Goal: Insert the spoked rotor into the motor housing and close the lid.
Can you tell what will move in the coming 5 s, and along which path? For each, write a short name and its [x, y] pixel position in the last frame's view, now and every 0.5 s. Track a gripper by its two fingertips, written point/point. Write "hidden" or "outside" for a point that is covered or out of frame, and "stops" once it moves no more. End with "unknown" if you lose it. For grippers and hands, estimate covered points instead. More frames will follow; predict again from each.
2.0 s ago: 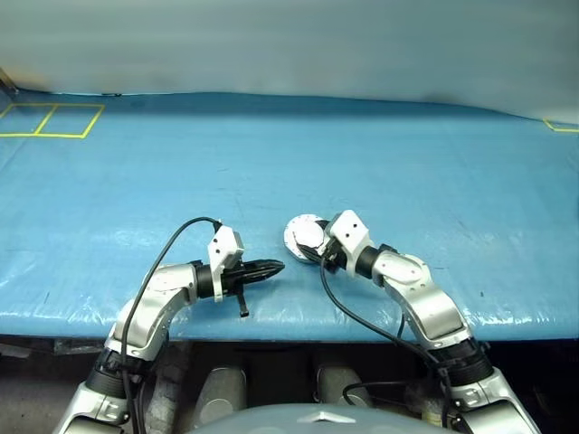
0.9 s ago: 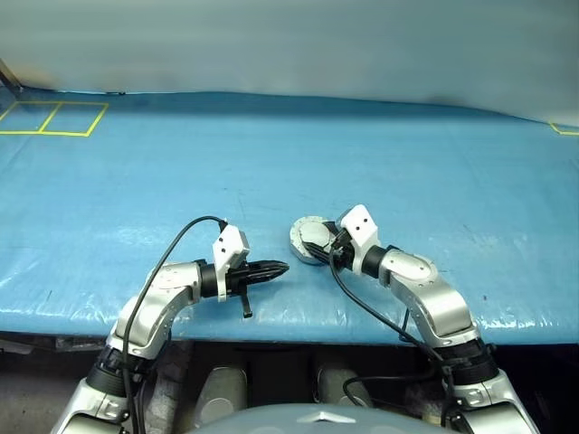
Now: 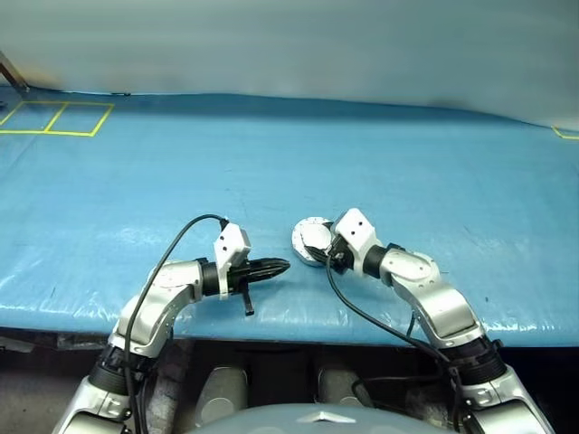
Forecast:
round silver lid: [315, 238] [316, 240] [318, 240] [320, 240] [320, 241] [319, 241] [318, 241] [313, 235] [307, 232] [310, 231] [301, 209]
silver cylindrical motor housing: [315, 245] [316, 247] [318, 247] [320, 248] [320, 248] [319, 247] [318, 247] [313, 241] [307, 237] [310, 236] [301, 213]
left gripper: [289, 262]/[289, 265] [290, 244]/[291, 247] [297, 244]/[298, 246] [304, 243]/[305, 246] [307, 243]/[307, 246] [305, 243]/[306, 245] [304, 242]/[305, 245] [299, 242]/[300, 245] [298, 247]/[298, 250] [284, 240]/[284, 242] [268, 224]/[267, 228]
right gripper: [304, 246]/[323, 223] [306, 249]/[326, 226] [307, 249]/[328, 226] [309, 249]/[330, 227] [312, 251]/[329, 237] [315, 255]/[326, 252] [317, 254]/[322, 262] [321, 245]/[323, 255] [316, 241]/[318, 252] [320, 240]/[322, 250] [313, 220]/[315, 232]

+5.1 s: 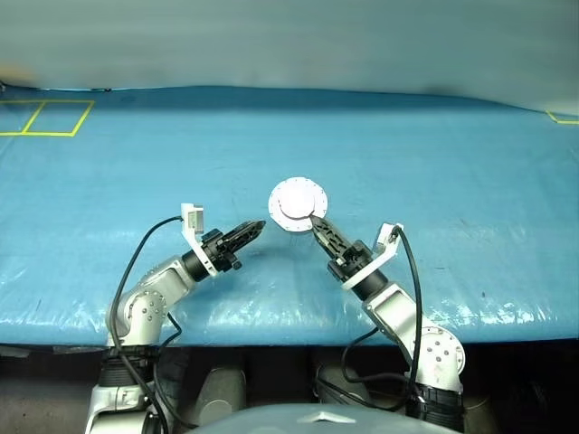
round silver lid: [298, 203] [286, 204] [281, 205] [277, 208] [278, 207] [280, 206] [271, 212] [274, 210] [277, 208] [277, 195] [221, 185]
silver cylindrical motor housing: [298, 207] [286, 207] [281, 209] [277, 211] [278, 210] [280, 210] [271, 215] [274, 213] [277, 211] [276, 198] [218, 188]
left gripper: [265, 222]/[263, 225] [275, 222]/[270, 233] [277, 217]/[271, 232] [275, 213]/[270, 228] [279, 207]/[273, 223] [282, 201]/[276, 218] [275, 209]/[270, 225] [277, 214]/[271, 225] [278, 211]/[273, 222] [279, 195]/[273, 208] [224, 184]/[218, 197]
right gripper: [310, 215]/[313, 227] [300, 215]/[304, 228] [294, 218]/[299, 230] [290, 220]/[295, 232] [291, 220]/[296, 232] [291, 220]/[297, 231] [285, 225]/[291, 237] [291, 220]/[295, 229] [293, 219]/[297, 227] [274, 223]/[279, 233] [309, 213]/[326, 220]

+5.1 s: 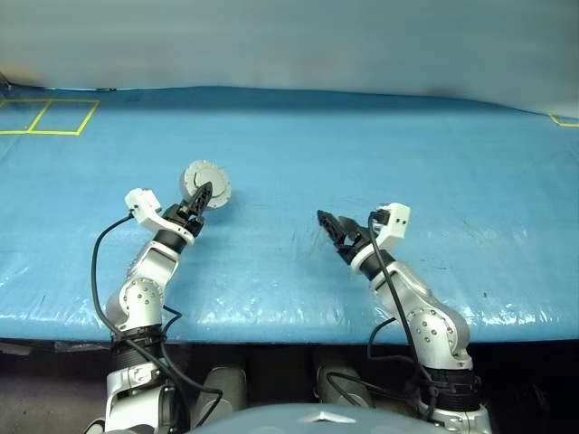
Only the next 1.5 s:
round silver lid: [207, 184] [188, 196] [178, 200] [178, 200]
silver cylindrical motor housing: [204, 186] [188, 200] [180, 205] [180, 205]
left gripper: [211, 183]/[204, 194] [188, 194]/[187, 206] [168, 193]/[178, 201] [210, 175]/[234, 177]
right gripper: [318, 211]/[338, 216] [314, 215]/[336, 218] [308, 220]/[333, 220] [304, 220]/[330, 215]

